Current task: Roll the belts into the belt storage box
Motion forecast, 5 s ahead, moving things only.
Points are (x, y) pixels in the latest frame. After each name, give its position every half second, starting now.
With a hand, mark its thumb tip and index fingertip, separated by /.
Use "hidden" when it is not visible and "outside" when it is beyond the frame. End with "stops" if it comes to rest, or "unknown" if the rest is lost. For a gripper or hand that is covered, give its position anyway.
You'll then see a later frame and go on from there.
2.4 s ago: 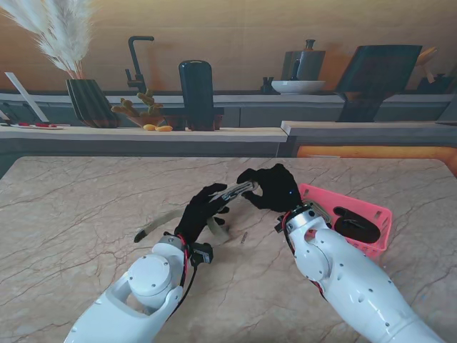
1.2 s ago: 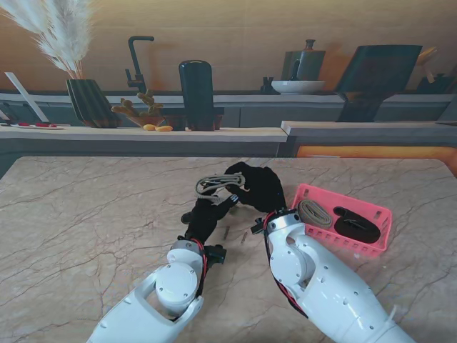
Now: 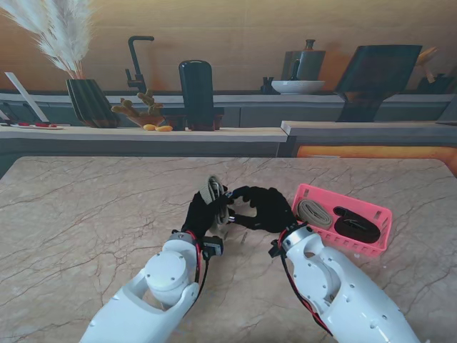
khaki canvas belt: (216, 203) (223, 215) (227, 227) (228, 232) (231, 222) (239, 203) (239, 194) (229, 191) (216, 196) (214, 198) (220, 200)
left hand: (230, 194)/(223, 187) (237, 210)/(229, 202) (243, 223)/(234, 214) (242, 228)/(234, 219) (238, 212)/(228, 204) (231, 203)/(225, 192) (238, 205)/(228, 191) (242, 204)/(223, 191) (234, 197)/(214, 179) (228, 192)/(217, 181) (235, 194)/(226, 186)
right hand: (231, 219)/(231, 196) (239, 214)/(226, 192) (242, 215)/(219, 197) (238, 221)/(218, 206) (240, 210)/(226, 200) (251, 192)/(246, 179) (250, 182)/(246, 167) (235, 185)/(234, 172) (230, 203)/(221, 184) (223, 214)/(221, 188) (223, 224)/(229, 191)

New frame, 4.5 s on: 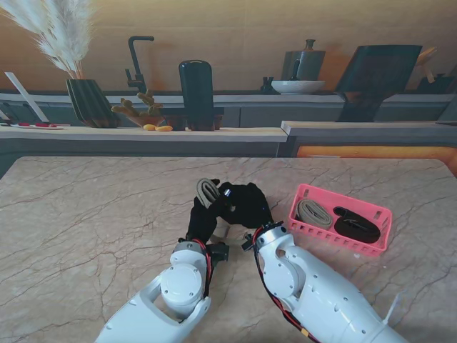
khaki canvas belt: (214, 199) (220, 200) (225, 216) (230, 230) (232, 237) (231, 241) (231, 240) (235, 241) stops
left hand: (228, 192)/(217, 181) (236, 194)/(227, 186) (240, 207)/(237, 199) (243, 219)/(246, 212) (245, 228)/(248, 219) (244, 233)/(247, 223) (242, 226)/(240, 217) (240, 221)/(237, 213) (245, 225)/(237, 212) (245, 228)/(237, 212) (244, 230)/(237, 212)
right hand: (222, 215)/(221, 188) (223, 224)/(230, 191) (237, 220)/(227, 195) (250, 217)/(225, 199) (245, 222)/(213, 207) (242, 226)/(215, 217) (241, 224)/(222, 216) (245, 227)/(229, 213) (247, 227)/(230, 212) (248, 227)/(232, 210) (253, 229)/(233, 208)

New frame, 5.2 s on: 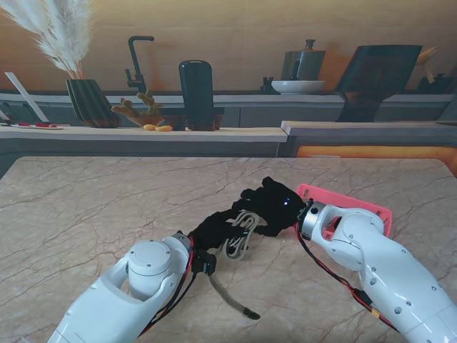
khaki canvas belt: (239, 239) (238, 242) (236, 242) (241, 230) (244, 217) (244, 204) (241, 202) (237, 202) (233, 202) (232, 205) (233, 207)
left hand: (245, 232)/(238, 212) (243, 232)/(236, 213) (244, 229)/(235, 210) (244, 222)/(237, 210) (244, 215)/(242, 209) (245, 214)/(252, 208) (244, 212)/(242, 204) (244, 207)/(231, 196) (238, 202)/(223, 186) (234, 200)/(225, 184) (233, 199)/(231, 187)
right hand: (255, 229)/(233, 207) (251, 232)/(234, 211) (247, 234)/(233, 214) (252, 220)/(239, 201) (256, 206)/(245, 187) (255, 193)/(247, 173) (251, 196)/(246, 174) (247, 204)/(246, 182) (241, 214)/(242, 190) (239, 220)/(242, 194) (242, 224)/(246, 198)

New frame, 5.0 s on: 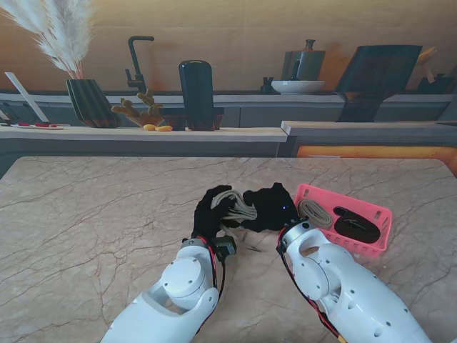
khaki canvas belt: (233, 207) (233, 203) (230, 199) (224, 202) (225, 203) (224, 203) (223, 202) (223, 201) (224, 197) (227, 193) (242, 184)
left hand: (233, 199)/(231, 187) (231, 189)/(229, 182) (230, 186)/(223, 177) (225, 187)/(222, 175) (225, 187)/(223, 177) (225, 184)/(223, 176) (225, 183)/(223, 175) (224, 183)/(222, 175) (225, 181)/(221, 172) (227, 180)/(220, 169) (233, 183)/(221, 167)
right hand: (242, 224)/(246, 198) (241, 217)/(246, 193) (236, 212)/(242, 189) (227, 219)/(232, 195) (227, 221)/(234, 196) (234, 220)/(240, 190) (230, 222)/(236, 188) (220, 225)/(229, 190) (221, 218)/(231, 188) (224, 210)/(236, 184) (238, 198)/(253, 175)

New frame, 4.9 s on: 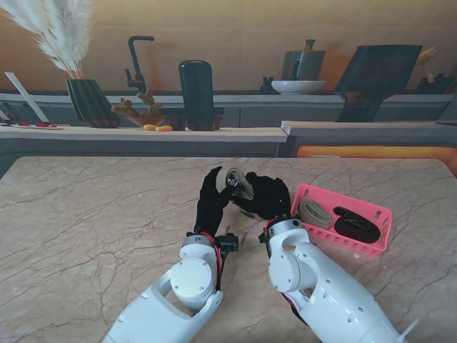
khaki canvas belt: (237, 185) (261, 179) (292, 188) (316, 198) (321, 208) (322, 211) (323, 212) (324, 212) (325, 212) (329, 213) (331, 213)
left hand: (234, 183)/(221, 167) (229, 184)/(218, 164) (214, 186)/(207, 166) (200, 186)/(192, 167) (195, 184)/(187, 165) (190, 182)/(180, 164) (187, 182)/(177, 163) (188, 183)/(179, 165) (190, 186)/(182, 168) (196, 203)/(195, 186) (190, 223)/(194, 204)
right hand: (233, 199)/(248, 177) (260, 194)/(271, 169) (295, 200)/(298, 175) (324, 208)/(327, 183) (329, 218)/(332, 194) (330, 223)/(332, 198) (330, 224)/(332, 198) (322, 222)/(325, 194) (309, 219)/(311, 190) (277, 213)/(279, 187) (258, 228)/(258, 196)

